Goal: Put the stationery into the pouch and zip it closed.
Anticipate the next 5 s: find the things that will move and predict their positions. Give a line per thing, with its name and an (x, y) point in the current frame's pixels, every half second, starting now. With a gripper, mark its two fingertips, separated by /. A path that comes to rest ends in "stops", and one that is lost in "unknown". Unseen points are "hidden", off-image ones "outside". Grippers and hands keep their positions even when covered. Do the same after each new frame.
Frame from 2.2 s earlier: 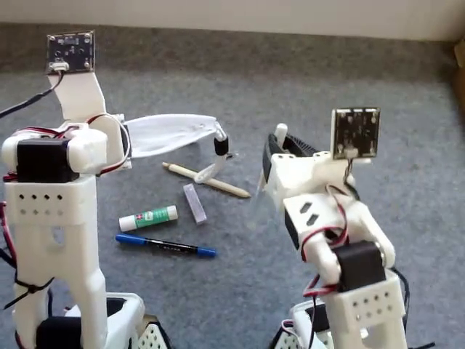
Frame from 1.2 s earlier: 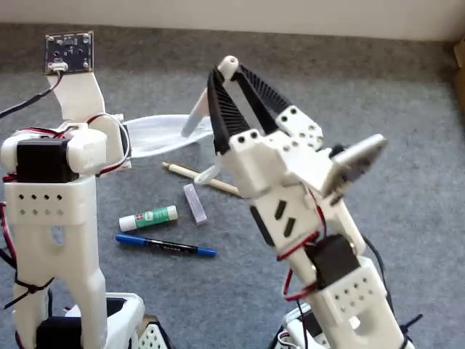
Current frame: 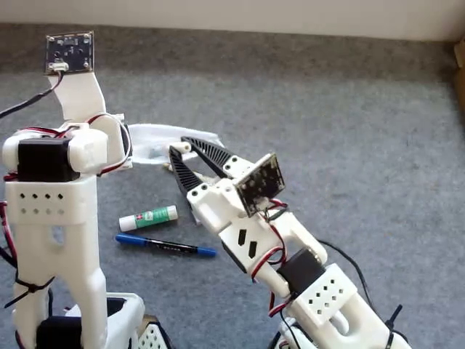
white mesh zipper pouch: (170, 144) (166, 137) (121, 139) (94, 141) (89, 142) (89, 142) (89, 141) (89, 141) (97, 140) (143, 131) (167, 132)
white pen: (166, 151) (144, 148) hidden hidden hidden hidden hidden hidden hidden hidden hidden
lilac rectangular case: (195, 204) (195, 204) (195, 204) (195, 204) (195, 204) (195, 204) (196, 203) (202, 203) (222, 192) hidden hidden
left gripper: (117, 150)/(120, 143) (111, 148)/(114, 142) (73, 155)/(74, 148) (51, 160)/(51, 153) (46, 162)/(46, 155) (46, 162)/(46, 155) (46, 162)/(46, 155) (46, 162)/(46, 155) (57, 160)/(57, 153) (98, 150)/(100, 144) (118, 149)/(120, 142)
right gripper: (171, 147)/(183, 138) (181, 154)/(200, 140) (195, 167)/(211, 157) (196, 185)/(212, 175) (191, 199)/(207, 189) (188, 204)/(205, 196) (189, 204)/(204, 198) (195, 202)/(207, 196) (211, 183)/(224, 178) (234, 160)/(247, 156) (237, 146)/(252, 142)

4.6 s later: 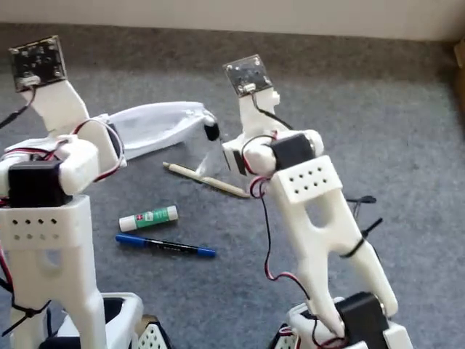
white mesh zipper pouch: (153, 129) (170, 132) (170, 133) (170, 133) (170, 133) (171, 134) (174, 134) (170, 133) (152, 133) (114, 134) (91, 134)
lilac rectangular case: hidden hidden (211, 134) (191, 107) (178, 108) (171, 117) (166, 121) hidden hidden hidden hidden
left gripper: (106, 148)/(108, 142) (121, 149)/(124, 142) (121, 149)/(124, 142) (121, 149)/(124, 142) (121, 149)/(124, 142) (121, 149)/(124, 142) (122, 149)/(125, 142) (119, 149)/(122, 142) (103, 150)/(105, 143) (70, 153)/(71, 146) (50, 155)/(50, 148)
right gripper: (238, 156)/(252, 151) (237, 144)/(251, 140) (195, 119)/(216, 111) (177, 92)/(196, 82) (165, 95)/(185, 85) (159, 110)/(180, 100) (156, 121)/(175, 108) (160, 126)/(171, 119) (168, 136)/(175, 133) (181, 155)/(189, 149) (192, 170)/(201, 162)

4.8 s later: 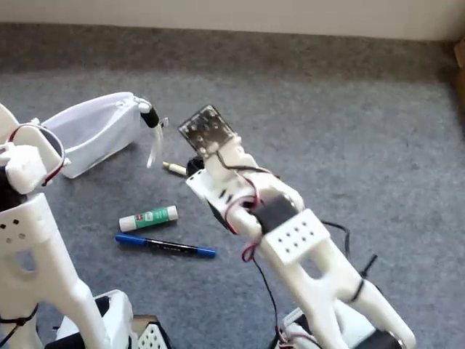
white mesh zipper pouch: (92, 134) (91, 134) (90, 134) (90, 134) (90, 134) (90, 134) (90, 134) (90, 134) (101, 131) (125, 129) (142, 132)
beige pen: (206, 180) (206, 180) (206, 180) (207, 181) (237, 190) (235, 190) (235, 193) (239, 196) (250, 187) (254, 164) (238, 153)
left gripper: (50, 155)/(50, 148) (49, 155)/(49, 148) (48, 156)/(48, 148) (48, 156)/(48, 148) (48, 156)/(48, 148) (48, 156)/(48, 148) (48, 156)/(48, 148) (48, 156)/(48, 148) (60, 153)/(60, 146) (83, 150)/(85, 143) (97, 150)/(100, 143)
right gripper: (189, 167)/(198, 159) (197, 176)/(206, 167) (203, 184)/(213, 173) (204, 186)/(212, 174) (227, 191)/(235, 181) (218, 187)/(227, 174) (216, 188)/(224, 178) (217, 188)/(224, 180) (229, 173)/(238, 166) (237, 146)/(249, 140) (221, 136)/(236, 129)

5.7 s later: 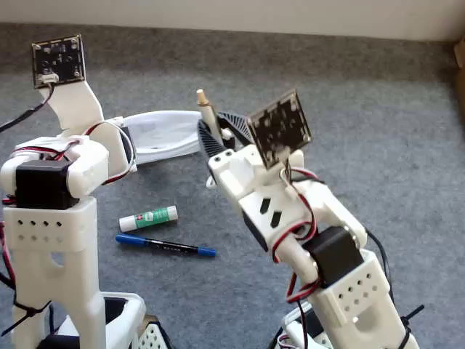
white mesh zipper pouch: (167, 136) (167, 136) (167, 136) (167, 136) (167, 139) (166, 138) (165, 137) (153, 138) (116, 137) (88, 139) (87, 139)
beige pen: (217, 137) (202, 117) (196, 111) (185, 111) (175, 128) (158, 142) (144, 149) (144, 154) hidden hidden hidden
left gripper: (118, 151)/(121, 144) (118, 151)/(121, 144) (118, 151)/(121, 144) (118, 151)/(121, 144) (118, 151)/(121, 144) (116, 150)/(118, 144) (114, 150)/(117, 143) (103, 150)/(105, 143) (70, 153)/(71, 146) (47, 156)/(47, 149) (46, 157)/(46, 150)
right gripper: (200, 121)/(218, 114) (184, 100)/(205, 92) (182, 92)/(203, 83) (173, 92)/(192, 84) (171, 112)/(190, 108) (161, 136)/(180, 129) (149, 154)/(166, 142) (163, 159)/(182, 148) (185, 166)/(204, 159) (180, 195)/(196, 189) (166, 224)/(181, 214)

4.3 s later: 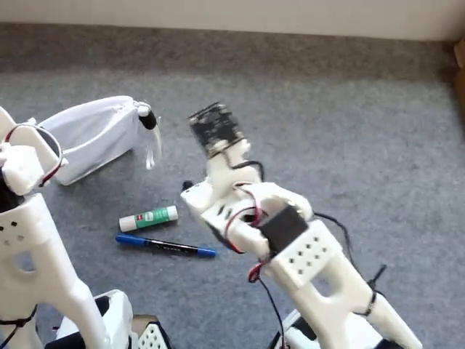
white mesh zipper pouch: (89, 139) (88, 139) (86, 139) (86, 139) (86, 139) (86, 139) (86, 139) (86, 139) (86, 139) (122, 132) (158, 131)
blue and black marker: (166, 245) (166, 245) (166, 245) (179, 251) (212, 265) (209, 263) (208, 262) (208, 262) (215, 265) (218, 250) (211, 217)
left gripper: (47, 156)/(47, 149) (46, 157)/(46, 149) (45, 157)/(45, 150) (45, 157)/(45, 150) (45, 157)/(45, 150) (45, 157)/(45, 150) (45, 157)/(45, 150) (45, 157)/(45, 150) (45, 157)/(45, 150) (80, 152)/(81, 145) (112, 151)/(115, 144)
right gripper: (185, 184)/(203, 179) (172, 212)/(187, 204) (158, 241)/(171, 230) (172, 254)/(180, 243) (199, 265)/(206, 254) (184, 261)/(191, 249) (177, 259)/(183, 248) (178, 259)/(182, 249) (182, 260)/(187, 249) (181, 233)/(189, 225) (181, 199)/(196, 190)

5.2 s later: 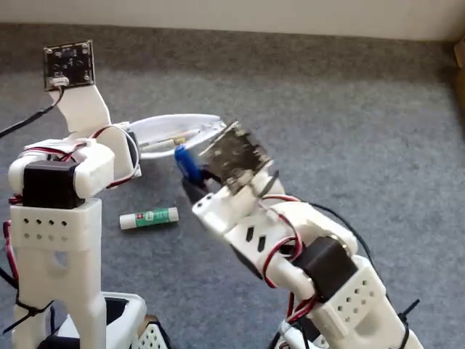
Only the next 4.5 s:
white mesh zipper pouch: (171, 135) (173, 137) (173, 137) (173, 137) (173, 137) (173, 137) (173, 137) (173, 138) (170, 138) (131, 136)
blue and black marker: (201, 194) (210, 156) (210, 131) (211, 106) (208, 108) (183, 123) (168, 133) (154, 143) (142, 150) (110, 153)
left gripper: (124, 153)/(126, 147) (126, 154)/(129, 148) (126, 154)/(129, 148) (126, 154)/(129, 148) (126, 154)/(129, 148) (124, 154)/(127, 147) (124, 153)/(126, 147) (124, 153)/(127, 147) (121, 153)/(124, 147) (84, 152)/(86, 145)
right gripper: (183, 180)/(201, 169) (201, 127)/(222, 124) (211, 103)/(229, 104) (222, 82)/(238, 87) (219, 84)/(234, 88) (188, 107)/(205, 108) (170, 120)/(188, 121) (173, 127)/(192, 123) (178, 151)/(197, 143) (186, 170)/(206, 159)

